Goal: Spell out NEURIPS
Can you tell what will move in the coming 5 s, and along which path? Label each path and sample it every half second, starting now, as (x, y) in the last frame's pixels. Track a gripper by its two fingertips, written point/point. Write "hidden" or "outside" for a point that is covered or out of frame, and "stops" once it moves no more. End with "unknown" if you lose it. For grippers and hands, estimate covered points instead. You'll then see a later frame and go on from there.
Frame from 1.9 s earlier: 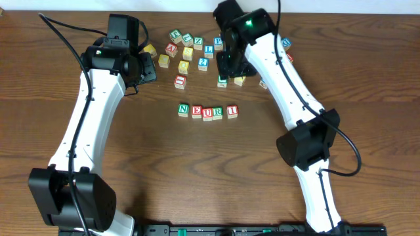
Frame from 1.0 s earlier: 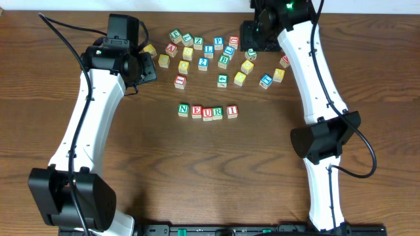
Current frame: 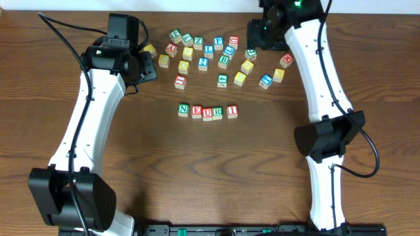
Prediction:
robot's left gripper: (134, 69)/(150, 66) (134, 69)/(150, 66) (134, 69)/(150, 66) (134, 69)/(150, 66) (124, 69)/(139, 66) (124, 73)/(140, 70) stops
robot's right gripper: (251, 44)/(271, 45) (265, 44)/(286, 47) (265, 42)/(286, 45) (248, 36)/(270, 38) (216, 10)/(237, 8) (213, 30)/(228, 28) (210, 35)/(223, 33) (212, 32)/(225, 31) (214, 38)/(225, 37) (216, 37)/(223, 36) (217, 31)/(223, 31)

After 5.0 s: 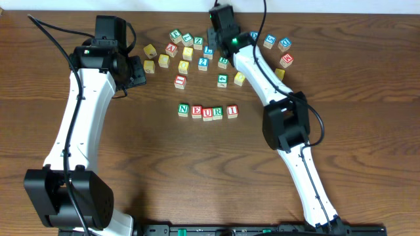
blue P block: hidden hidden (256, 81) (253, 93) hidden (245, 108) stops
robot's right gripper: (217, 31)/(223, 31) (247, 22)/(255, 21) (257, 62)/(265, 61) (248, 91)/(254, 90) (238, 100)/(244, 99) (241, 105)/(247, 104) (243, 103)/(254, 102) (244, 97)/(255, 96) (240, 83)/(253, 83) (242, 78)/(256, 78) (255, 77)/(273, 79)

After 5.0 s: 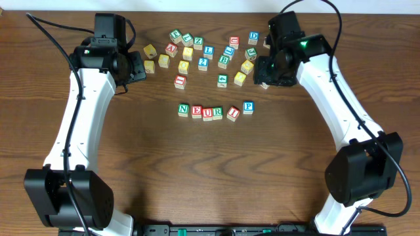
yellow S block: (149, 67) (149, 67) (149, 67) (149, 67) (149, 67) (149, 70) (148, 78) (146, 86) stops
robot's left gripper: (124, 69)/(140, 66) (124, 69)/(140, 65) (125, 46)/(141, 43) (139, 55)/(153, 56) (145, 61)/(158, 62) (148, 67)/(157, 67) (147, 85)/(154, 82) (140, 80)/(161, 76) (141, 72)/(158, 83) (144, 81)/(156, 90) (147, 84)/(156, 89)

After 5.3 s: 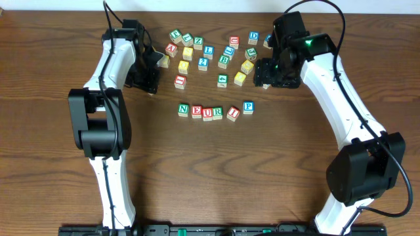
yellow S block: (149, 88) (150, 88) (148, 87) hidden hidden hidden hidden hidden hidden (255, 109) (255, 109)
robot's left gripper: (147, 86)/(157, 91) (150, 86)/(157, 89) (147, 86)/(154, 88) (169, 68)/(177, 70) (249, 84)/(258, 87) (264, 98)/(273, 100) (262, 104)/(270, 105) (258, 108)/(268, 109) (258, 107)/(270, 108) (253, 90)/(265, 92) (151, 56)/(167, 54)
robot's right gripper: (255, 80)/(277, 82) (255, 80)/(277, 82) (256, 79)/(277, 80) (277, 72)/(298, 76) (314, 71)/(335, 80) (323, 73)/(344, 83) (323, 74)/(344, 84) (323, 74)/(344, 84) (323, 74)/(344, 84) (322, 74)/(344, 84) (293, 82)/(301, 84)

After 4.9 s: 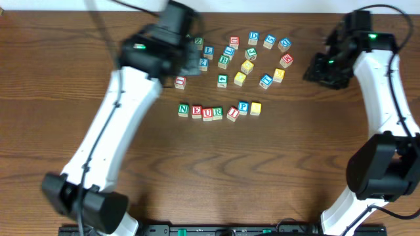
red I block: (233, 114) (233, 114) (233, 114) (233, 114) (233, 114) (232, 113) (226, 113) (222, 114) stops
robot's left gripper: (175, 56)/(191, 55) (104, 62)/(121, 58) stops
robot's right gripper: (303, 78)/(315, 82) (260, 97)/(260, 97) (240, 115)/(240, 115) (242, 115)/(242, 115) (241, 113)/(241, 113) (240, 113)/(240, 113) (232, 113)/(232, 113) (229, 113)/(229, 113) (237, 99)/(237, 99) (249, 94)/(249, 94) (244, 100)/(244, 100)

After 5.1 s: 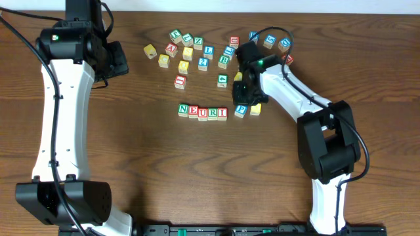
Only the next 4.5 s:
blue P block: (241, 111) (238, 114) (237, 114) (235, 114) (232, 115) stops
yellow S block: (255, 109) (255, 109) (255, 109) (255, 109) (255, 109) (255, 109) (255, 109) (253, 108) (246, 110) (241, 112)
robot's right gripper: (242, 102)/(242, 102) (236, 104)/(236, 104) (245, 100)/(245, 100) (243, 112)/(243, 112) (238, 113)/(238, 113) (252, 102)/(252, 102) (264, 106)/(264, 106) (259, 105)/(259, 105) (252, 106)/(252, 106) (247, 112)/(247, 112)

